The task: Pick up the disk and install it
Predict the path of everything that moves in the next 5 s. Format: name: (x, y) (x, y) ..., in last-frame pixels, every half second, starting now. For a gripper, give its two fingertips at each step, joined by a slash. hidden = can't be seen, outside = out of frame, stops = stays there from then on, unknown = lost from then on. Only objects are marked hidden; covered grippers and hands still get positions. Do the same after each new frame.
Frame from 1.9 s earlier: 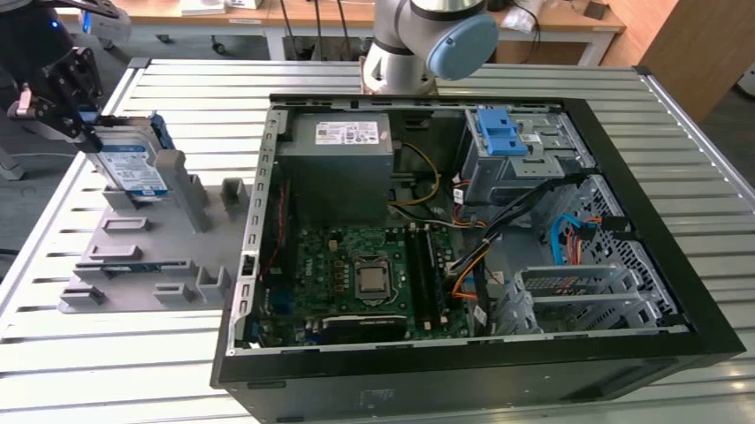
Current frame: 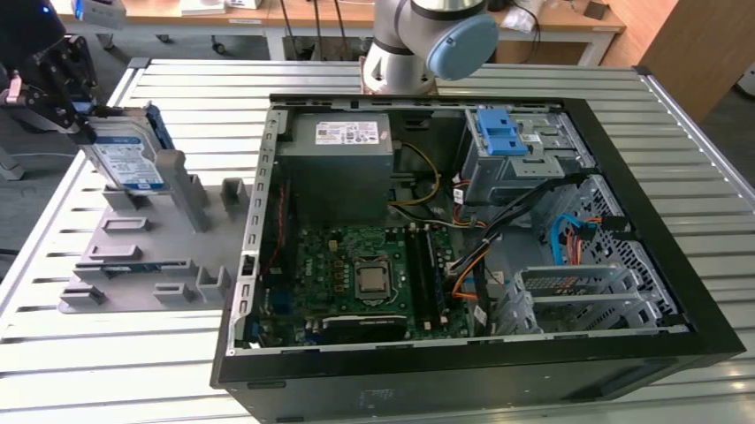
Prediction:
hard disk in blue caddy: (132, 152) (131, 149) (130, 146) (128, 144) (127, 142) (125, 139) (123, 137) (122, 135) (120, 132) (118, 128) (117, 125)
gripper: (96, 128)/(87, 142) (94, 125)/(85, 140) (92, 122)/(83, 137) (90, 119)/(81, 134) (88, 116)/(79, 131) (86, 114)/(77, 128) (85, 111)/(75, 125) (83, 108)/(73, 123) (81, 106)/(71, 120) (79, 102)/(69, 116) (76, 97)/(66, 112)

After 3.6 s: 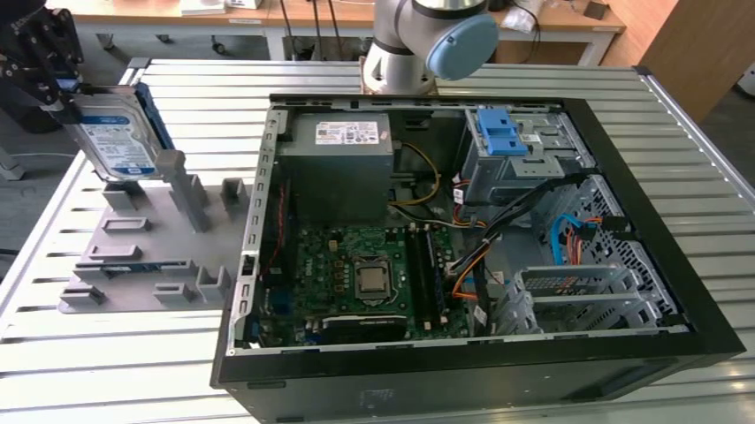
hard disk in blue caddy: (121, 134) (120, 131) (118, 128) (116, 124) (115, 121) (113, 117) (111, 114) (110, 111) (109, 109) stops
gripper: (83, 108)/(73, 122) (81, 105)/(71, 120) (78, 101)/(68, 115) (76, 97)/(65, 111) (73, 93)/(62, 107) (71, 89)/(60, 103) (68, 86)/(57, 100) (66, 81)/(54, 96) stops

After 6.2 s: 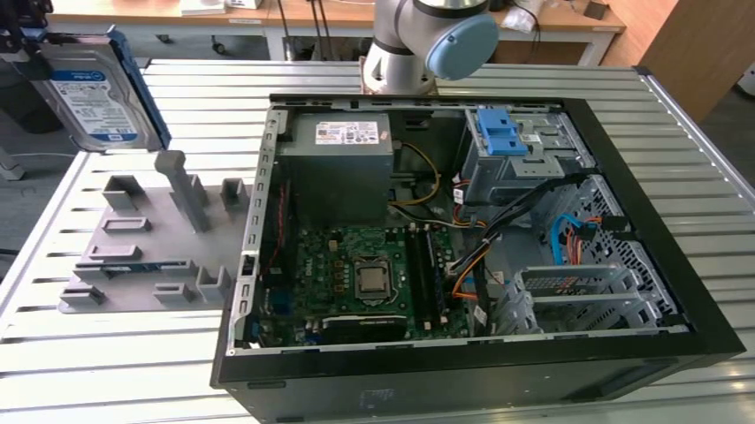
hard disk in blue caddy: (104, 95) (101, 89) (98, 83) (94, 77) (91, 70) (87, 63) (84, 55) (81, 50) (78, 45) (76, 46) (74, 50)
gripper: (55, 64)/(43, 78) (51, 58)/(39, 72) (46, 51)/(34, 65) (42, 44)/(29, 58) (37, 36)/(24, 50) (32, 27)/(18, 41) (26, 18)/(12, 32) (20, 9)/(5, 22) (18, 4)/(3, 18) (17, 5)/(2, 18) (13, 9)/outside

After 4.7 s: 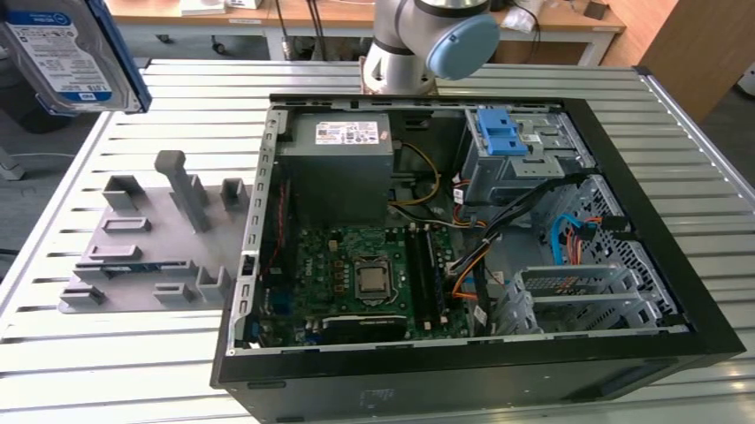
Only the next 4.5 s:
hard disk in blue caddy: (75, 47) (73, 52) (70, 57) (66, 62) (62, 67) (57, 73) (57, 75) (63, 75) (63, 72) (58, 64)
gripper: (16, 6)/(0, 20) (11, 11)/outside (6, 15)/outside (1, 20)/outside outside outside outside outside outside outside

